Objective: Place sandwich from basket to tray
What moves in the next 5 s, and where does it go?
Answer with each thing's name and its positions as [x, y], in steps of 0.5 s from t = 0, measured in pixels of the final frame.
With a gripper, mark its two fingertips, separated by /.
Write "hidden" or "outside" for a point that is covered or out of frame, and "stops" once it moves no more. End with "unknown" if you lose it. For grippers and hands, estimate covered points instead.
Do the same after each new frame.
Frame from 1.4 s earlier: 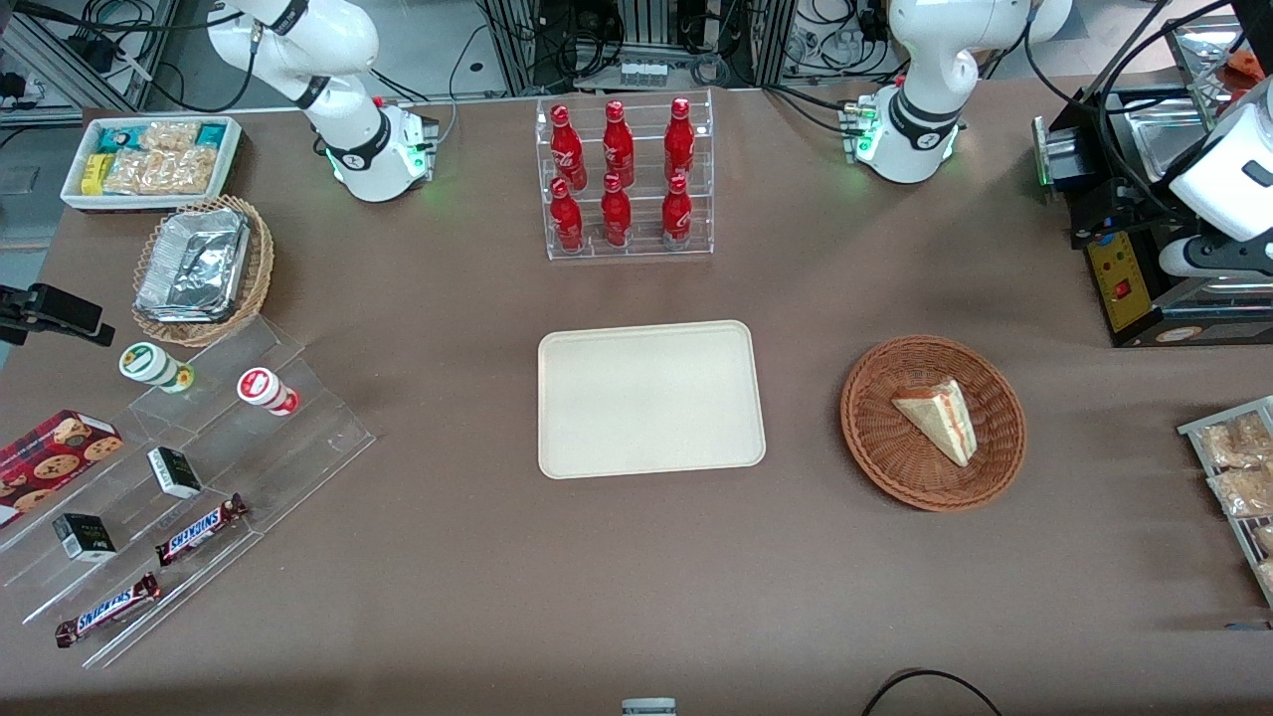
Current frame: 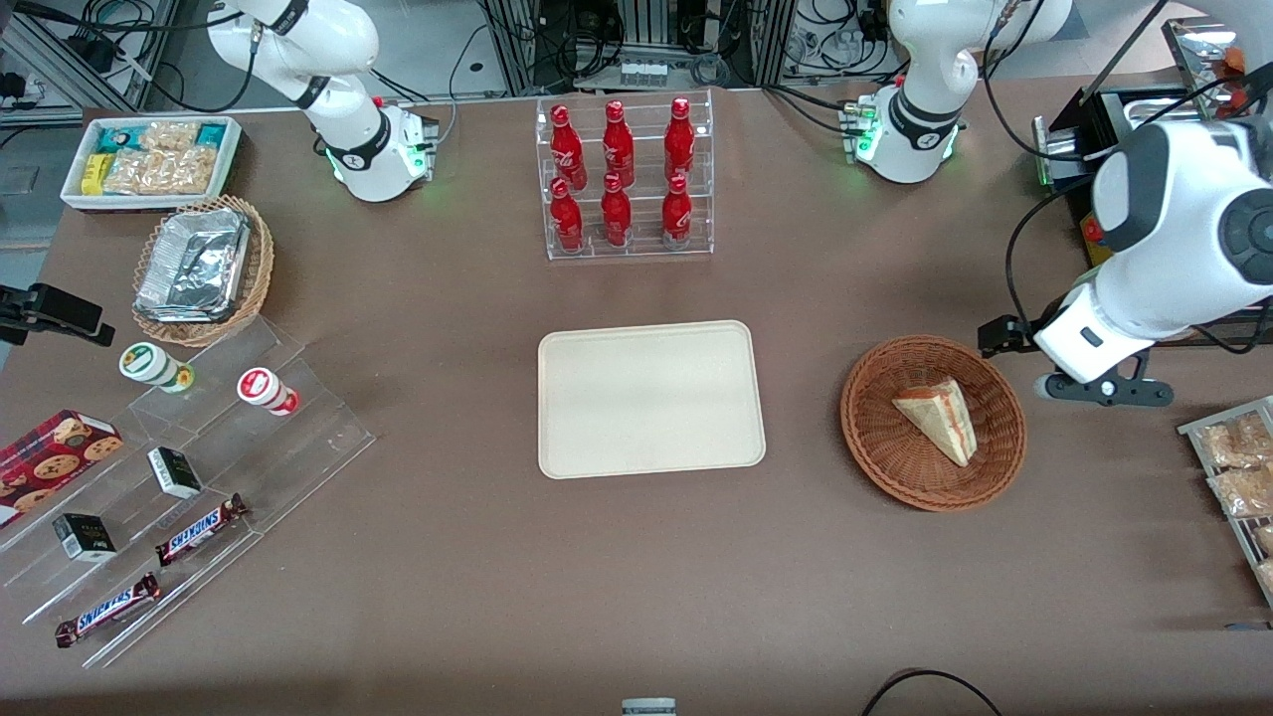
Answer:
triangular sandwich: [939, 418] [939, 418] [939, 418] [939, 418] [939, 418] [939, 417] [934, 416] [873, 420] [813, 423] [716, 412] [653, 397]
gripper: [986, 353]/[1055, 358] [963, 380]/[1023, 371] [960, 402]/[1002, 368] [948, 411]/[985, 374] [929, 423]/[965, 389] [927, 423]/[955, 394] [936, 407]/[948, 396] [932, 396]/[940, 390] [820, 401]/[828, 398] [713, 386]/[722, 384] [648, 368]/[657, 367]

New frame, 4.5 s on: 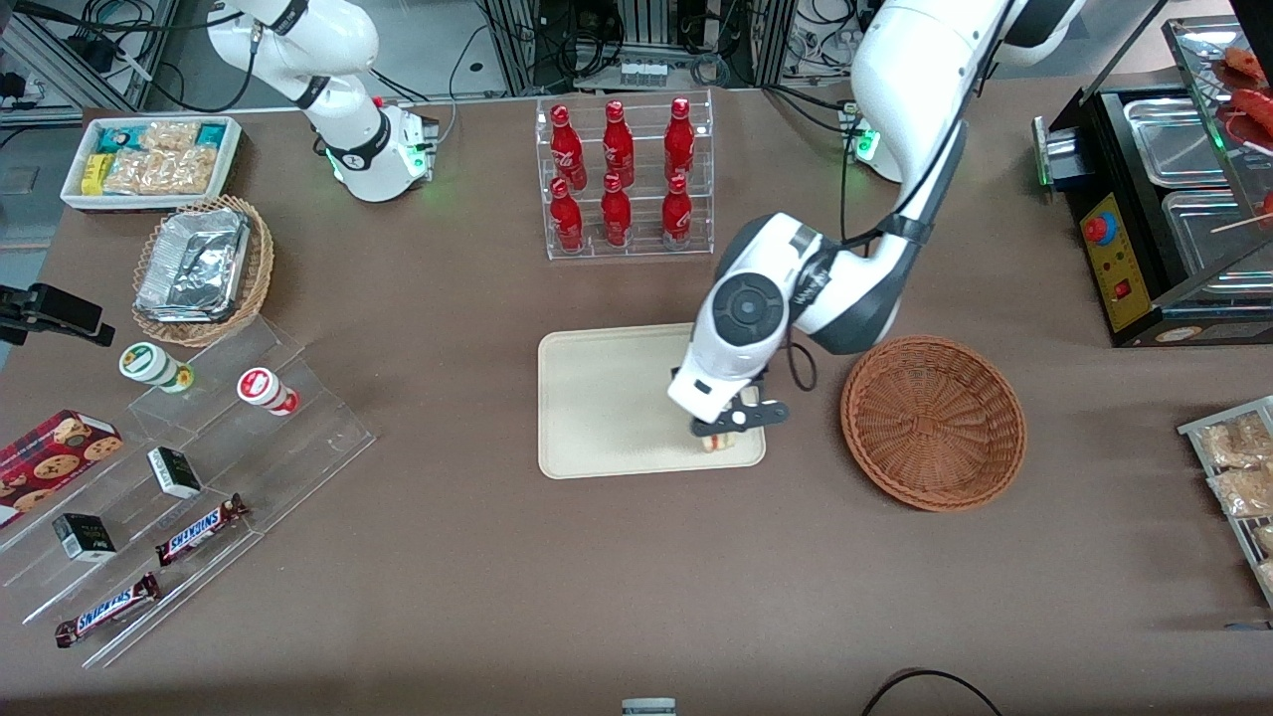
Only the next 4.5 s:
triangular sandwich: [712, 412] [651, 396] [630, 396] [631, 396] stops
gripper: [709, 385]/[719, 384] [647, 368]/[655, 367] [626, 375]/[635, 373] [626, 376]/[635, 374] [632, 379]/[641, 378] [617, 385]/[658, 377] [604, 366]/[662, 356] [664, 363]/[729, 354] [802, 391]/[871, 384] [926, 349]/[1001, 356]

